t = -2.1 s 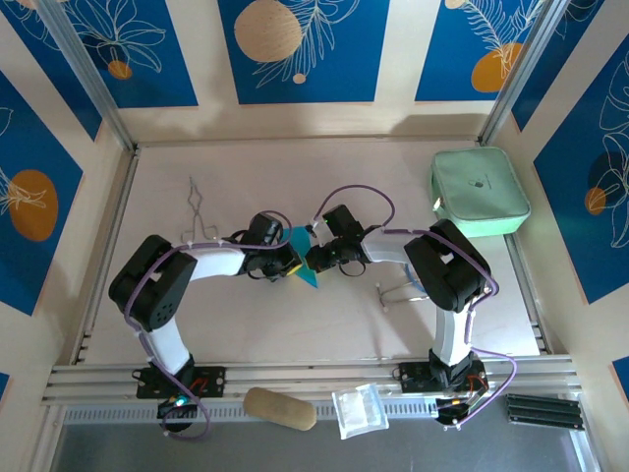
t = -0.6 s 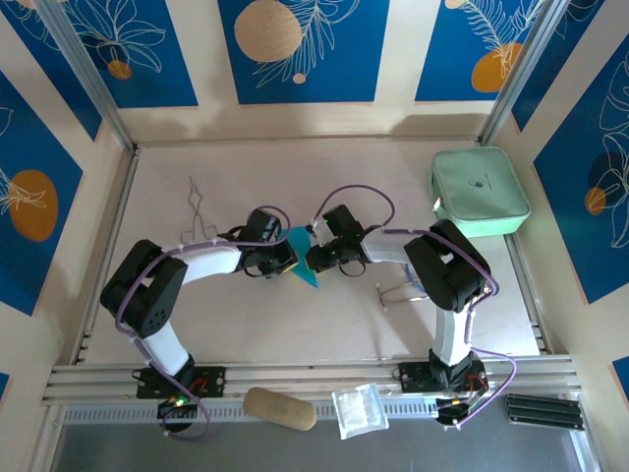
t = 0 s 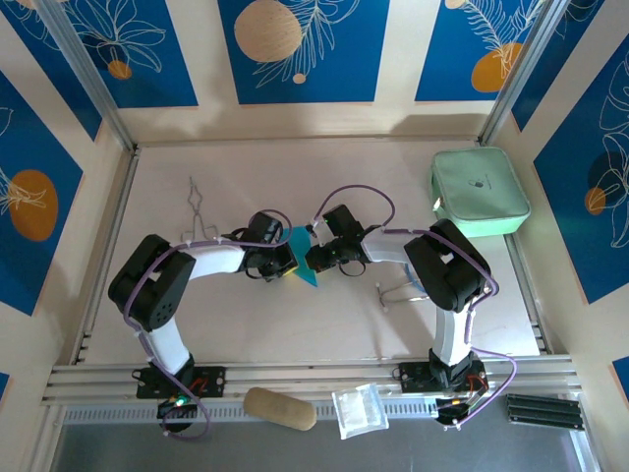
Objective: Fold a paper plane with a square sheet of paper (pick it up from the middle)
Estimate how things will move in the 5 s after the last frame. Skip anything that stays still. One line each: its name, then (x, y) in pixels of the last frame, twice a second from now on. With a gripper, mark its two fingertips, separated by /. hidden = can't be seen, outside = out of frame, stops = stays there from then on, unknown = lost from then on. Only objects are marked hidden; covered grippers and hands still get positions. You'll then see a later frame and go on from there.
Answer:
robot's right gripper: (310, 262)/(310, 262) (308, 255)/(312, 254) (310, 254)/(312, 254) (307, 274)/(308, 274) (310, 271)/(311, 271) (313, 273)/(313, 273) (314, 274)/(315, 274) (324, 282)/(324, 282) (320, 273)/(320, 273) (316, 278)/(317, 278) (317, 278)/(317, 278)

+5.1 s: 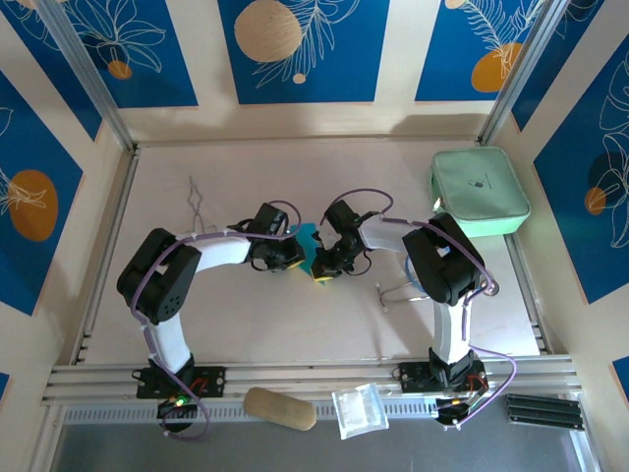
robot's left gripper: (300, 260)/(302, 259) (294, 259)/(297, 257) (281, 249)/(283, 248) (289, 240)/(290, 240) (297, 259)/(297, 258) (296, 260)/(296, 259) (295, 260)/(295, 260) (295, 260)/(295, 260) (296, 260)/(296, 259) (296, 259)/(297, 259) (289, 257)/(292, 256)
robot's right gripper: (317, 278)/(317, 278) (317, 279)/(317, 279) (317, 279)/(318, 279) (317, 279)/(317, 279) (316, 278)/(316, 278) (309, 263)/(309, 263) (308, 271)/(308, 271) (312, 273)/(312, 273) (328, 283)/(329, 283) (317, 274)/(317, 274) (317, 274)/(318, 274)

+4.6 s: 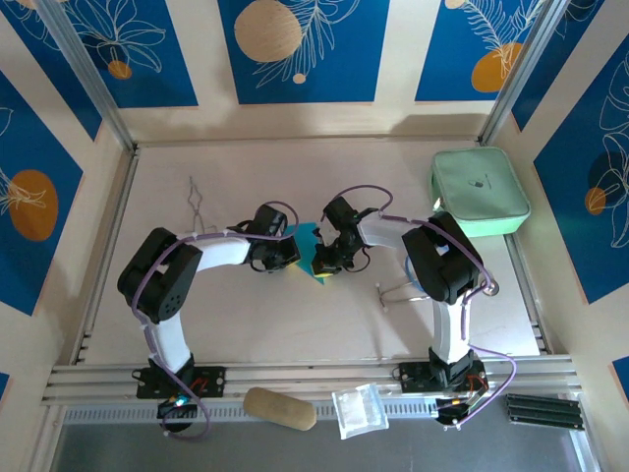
robot's left gripper: (296, 259)/(297, 259) (283, 254)/(287, 252) (277, 238)/(286, 232) (287, 256)/(296, 248) (286, 259)/(294, 250) (291, 256)/(297, 250) (290, 252)/(295, 248) (292, 247)/(295, 244) (296, 240)/(296, 240) stops
robot's right gripper: (317, 274)/(318, 274) (317, 273)/(318, 273) (313, 256)/(317, 256) (313, 253)/(316, 253) (315, 256)/(319, 257) (316, 256)/(319, 257) (318, 255)/(321, 255) (317, 252)/(321, 253) (316, 243)/(324, 243) (315, 254)/(326, 249) (312, 258)/(324, 251)

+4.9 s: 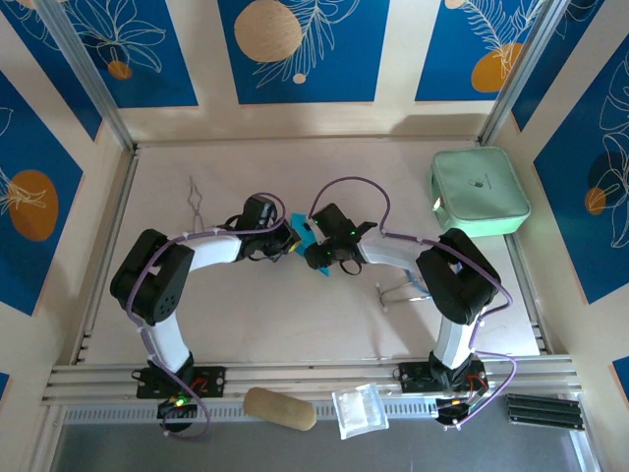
robot's left gripper: (300, 242)/(300, 242) (300, 241)/(300, 241) (294, 244)/(298, 238) (287, 247)/(290, 241) (293, 249)/(296, 246) stops
robot's right gripper: (313, 257)/(324, 251) (313, 260)/(325, 253) (318, 256)/(322, 254) (317, 254)/(319, 253) (312, 257)/(314, 256) (314, 255)/(319, 252) (312, 258)/(319, 253) (314, 258)/(317, 255) (314, 258)/(316, 256) stops

